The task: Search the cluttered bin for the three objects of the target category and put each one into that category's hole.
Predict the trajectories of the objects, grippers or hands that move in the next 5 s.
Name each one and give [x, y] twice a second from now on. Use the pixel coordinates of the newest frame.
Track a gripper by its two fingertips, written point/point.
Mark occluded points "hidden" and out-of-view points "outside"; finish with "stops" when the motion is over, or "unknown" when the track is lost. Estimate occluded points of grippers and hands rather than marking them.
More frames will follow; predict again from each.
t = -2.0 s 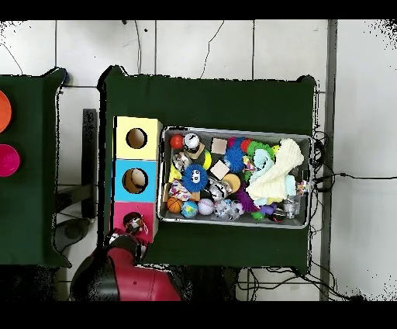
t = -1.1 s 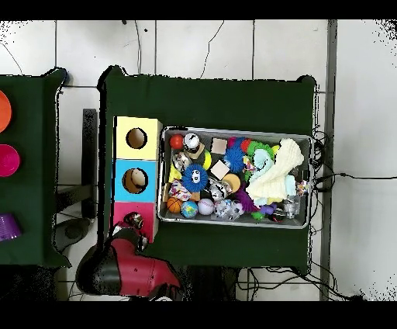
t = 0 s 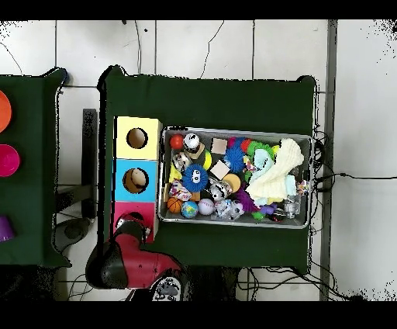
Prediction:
robot gripper: [128, 220]/[139, 224] [128, 220]/[139, 224] [128, 220]/[139, 224] [128, 220]/[139, 224] [127, 220]/[140, 225] [125, 220]/[142, 226] [125, 221]/[142, 227] [124, 224]/[142, 230] [122, 228]/[140, 236] [123, 226]/[141, 234] [125, 223]/[143, 232]

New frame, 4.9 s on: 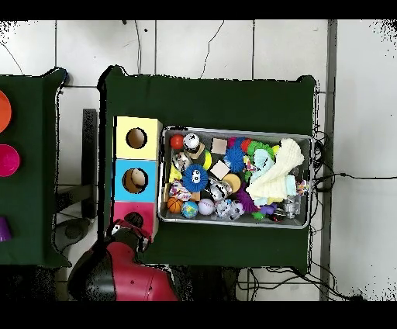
robot gripper: [123, 226]/[141, 234] [131, 213]/[149, 222] [140, 202]/[157, 212] [156, 192]/[173, 203] [172, 183]/[189, 194] [184, 179]/[201, 189] [201, 173]/[218, 183] [213, 168]/[230, 177] [215, 164]/[233, 172] [216, 161]/[234, 167] [223, 154]/[241, 159]

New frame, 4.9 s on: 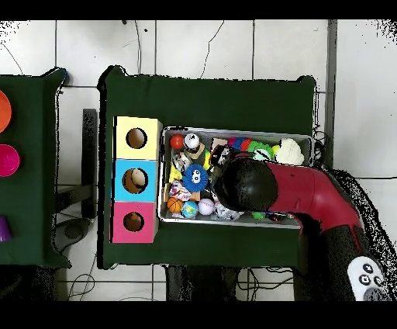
robot gripper: [221, 156]/[239, 161] [234, 148]/[252, 152] [240, 144]/[259, 148] [235, 145]/[254, 147] [239, 143]/[258, 145] [259, 145]/[277, 149] [262, 157]/[280, 162] [252, 165]/[270, 169] [247, 169]/[264, 172] [248, 170]/[266, 174] [245, 173]/[262, 176]

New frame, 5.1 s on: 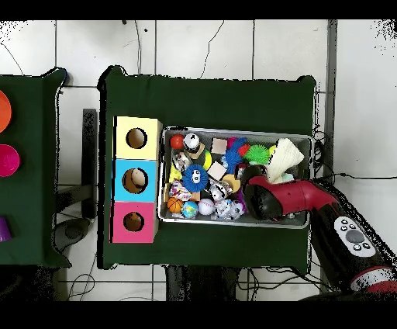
cream cloth: [277, 172] [275, 172] [272, 172] stops
light blue cloth: [271, 181] [270, 180] [268, 179] [267, 179] [265, 178] [264, 178] stops
green spiky ball: [257, 155] [255, 157] [252, 158] [250, 159] [249, 159] [249, 158] [250, 157] stops
blue spiky ball: [232, 160] [231, 162] [228, 164] [226, 166] stops
robot gripper: [244, 173]/[261, 177] [239, 176]/[256, 180] [234, 180]/[252, 184] [231, 184]/[248, 188] [228, 187]/[245, 192] [224, 189]/[241, 194] [221, 192]/[238, 198] [223, 199]/[240, 207] [233, 208]/[249, 216] [240, 214]/[255, 223] [244, 217]/[259, 226]

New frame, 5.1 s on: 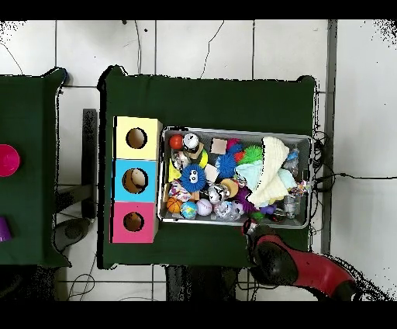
cream cloth: [270, 174] [270, 174] [270, 173] [271, 172] [272, 171] [273, 170] [273, 165] [267, 153] hidden hidden hidden
light blue cloth: [263, 176] [263, 176] [263, 175] [264, 174] [264, 173] [265, 172] [265, 168] [264, 158] stops
robot gripper: [244, 218]/[260, 227] [244, 217]/[260, 226] [245, 212]/[261, 219] [249, 209]/[265, 216] [255, 206]/[270, 213] [261, 202]/[277, 208] [263, 192]/[279, 198] [252, 169]/[270, 174] [236, 150]/[254, 155] [231, 155]/[249, 160] [242, 153]/[259, 160]

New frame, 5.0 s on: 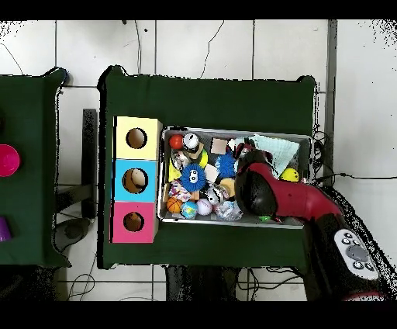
robot gripper: [242, 153]/[259, 160] [269, 157]/[285, 166] [272, 164]/[288, 174] [262, 179]/[277, 190] [261, 187]/[275, 199] [268, 194]/[282, 206] [270, 195]/[284, 207] [270, 195]/[282, 208] [273, 197]/[285, 210] [280, 200]/[291, 214] [283, 204]/[293, 218]

